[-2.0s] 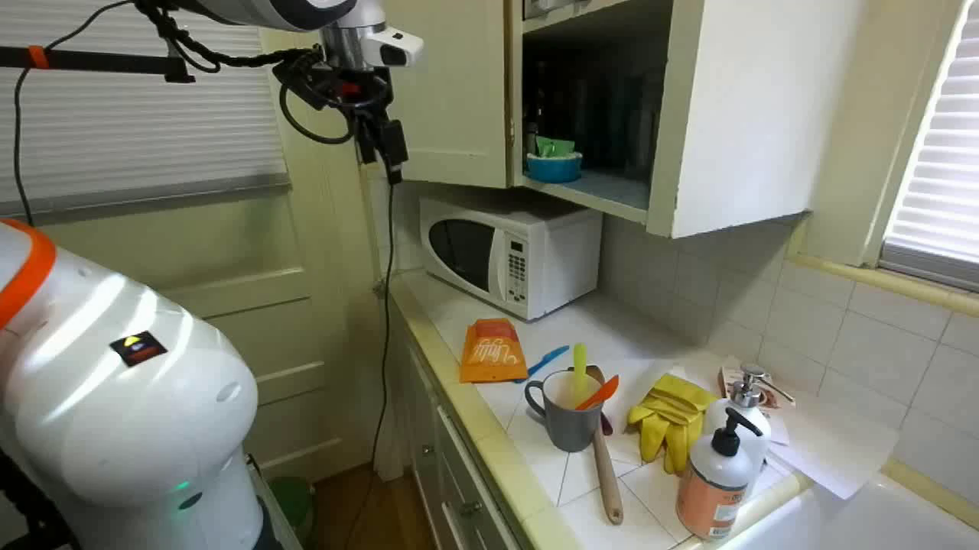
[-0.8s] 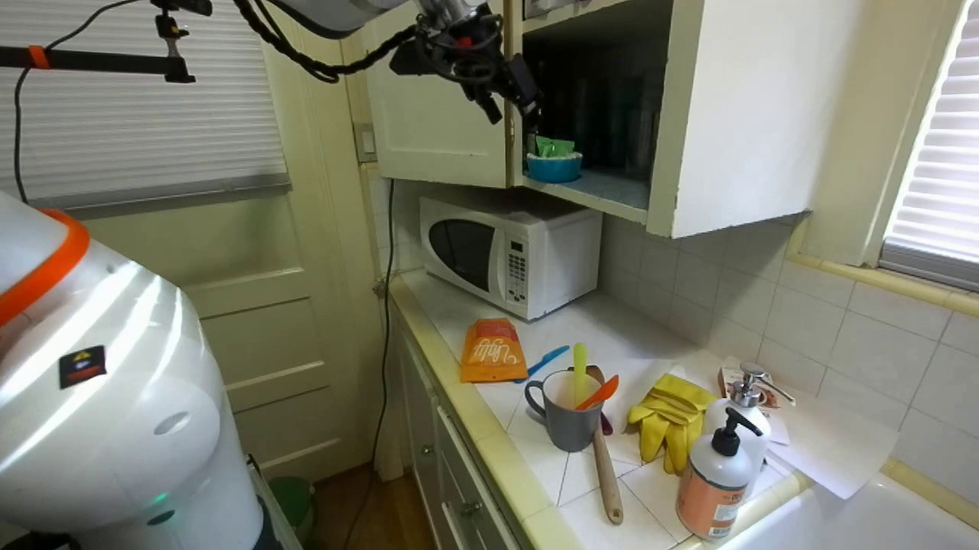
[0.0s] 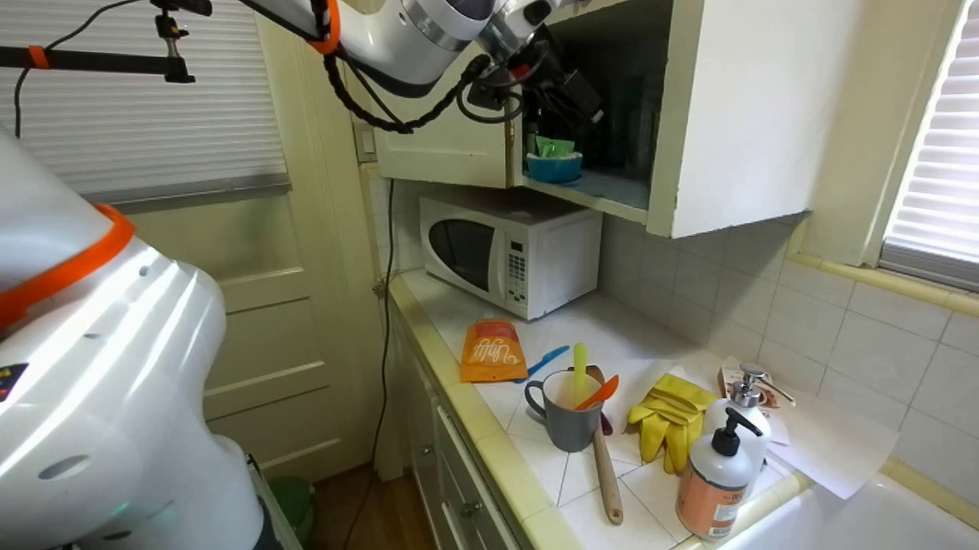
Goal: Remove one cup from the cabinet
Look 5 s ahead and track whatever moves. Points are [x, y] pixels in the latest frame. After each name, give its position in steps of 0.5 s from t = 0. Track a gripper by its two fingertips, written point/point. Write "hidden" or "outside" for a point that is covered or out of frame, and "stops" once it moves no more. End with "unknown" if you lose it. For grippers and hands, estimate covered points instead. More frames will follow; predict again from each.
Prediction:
gripper: [607, 130]/[582, 126] [621, 133]/[598, 128] [646, 150]/[628, 140] [668, 142]/[648, 133] [668, 139]/[649, 130] [666, 152]/[651, 144] [666, 160]/[652, 148] [672, 163]/[656, 151] [677, 156]/[658, 146] stops

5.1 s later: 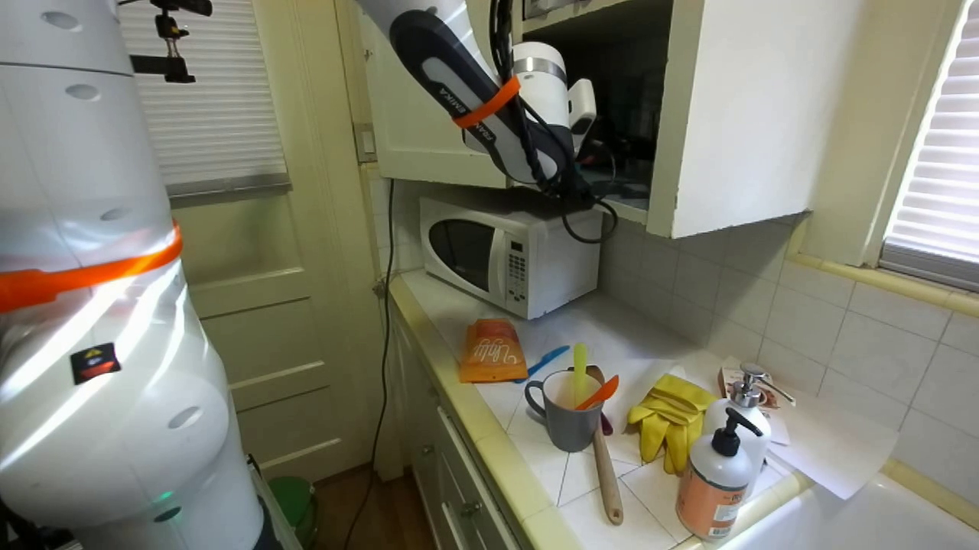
gripper: [681, 152]/[652, 146] [684, 153]/[658, 148] [683, 152]/[658, 147] [675, 149]/[652, 141] [668, 138]/[645, 131] [647, 135]/[626, 130] [637, 145]/[615, 141] [635, 151]/[613, 147] [636, 146]/[610, 142] [638, 138]/[612, 134] [642, 149]/[615, 144]

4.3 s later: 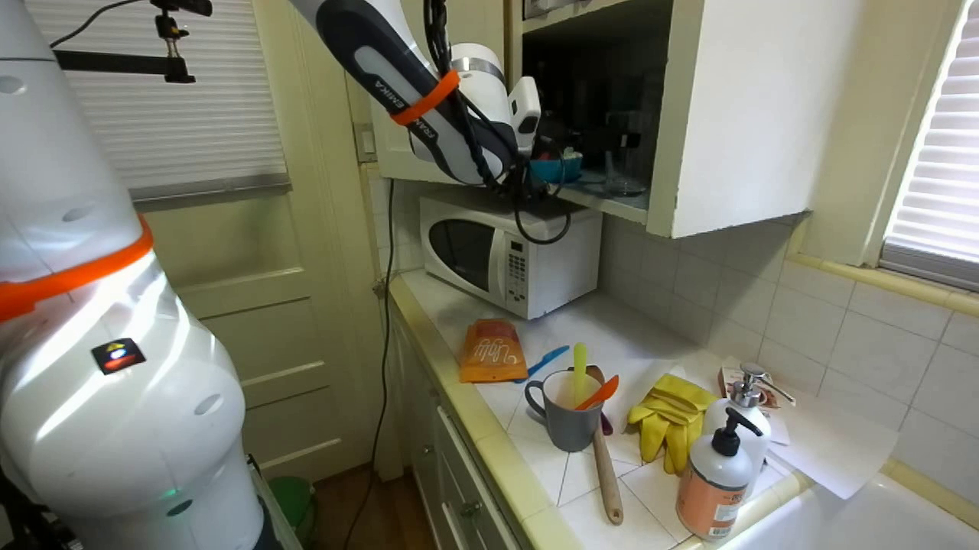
clear drinking glass: [627, 148] [628, 148] [628, 148] [629, 148] [629, 148] [629, 148] [628, 138] [620, 127] [595, 126] [558, 151] [529, 203]
gripper: [637, 138]/[612, 134] [639, 142]/[613, 137] [642, 158]/[616, 152] [645, 161]/[617, 155] [649, 158]/[621, 152] [651, 158]/[626, 152] [651, 153]/[629, 145] [646, 132]/[625, 125] [622, 129]/[602, 124] [569, 151]/[560, 144] [545, 214]/[540, 198]

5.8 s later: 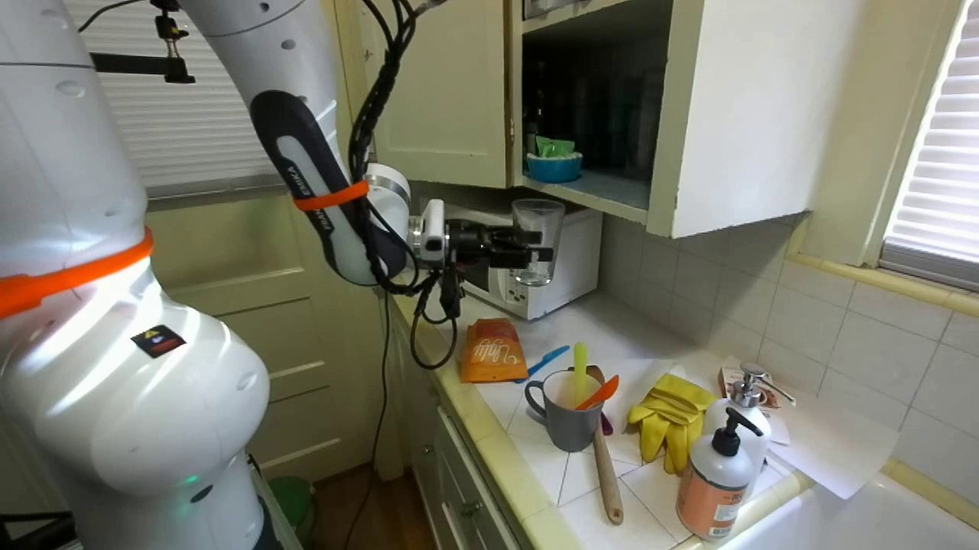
clear drinking glass: [535, 241] [557, 256] [566, 270] [568, 281] [574, 292] [581, 299] [584, 302] [588, 309] stops
gripper: [552, 253]/[542, 239] [576, 264]/[558, 254] [586, 278]/[566, 268] [585, 284]/[565, 274] [590, 302]/[571, 290] [600, 305]/[581, 293] [602, 309]/[584, 296] [603, 317]/[585, 303] stops

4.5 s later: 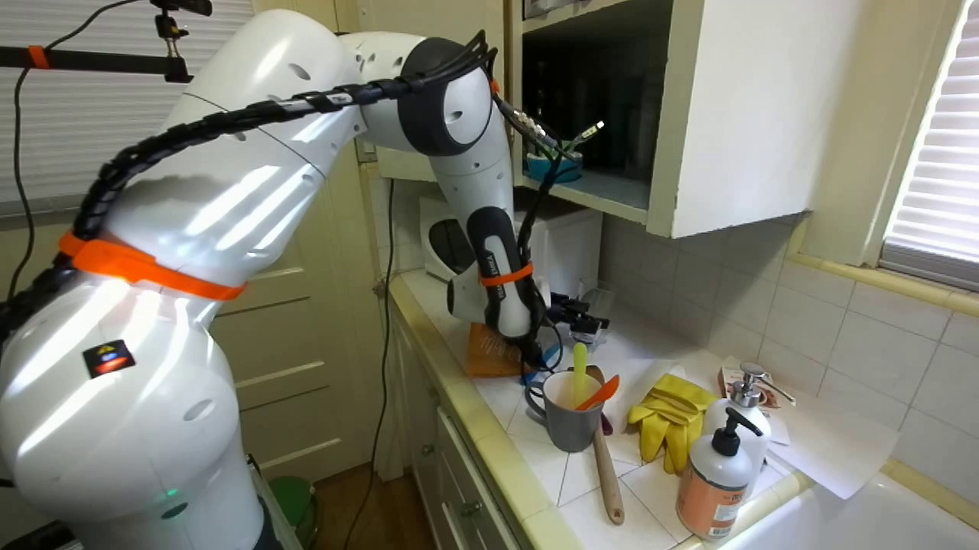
gripper: [606, 322]/[588, 308] [606, 323]/[587, 309] [606, 323]/[587, 309] [606, 324]/[587, 309] [605, 324]/[587, 309] [605, 324]/[587, 309] [605, 324]/[586, 309] [604, 324]/[584, 308] [602, 323]/[582, 307] [588, 314]/[569, 300] [565, 308]/[545, 296]

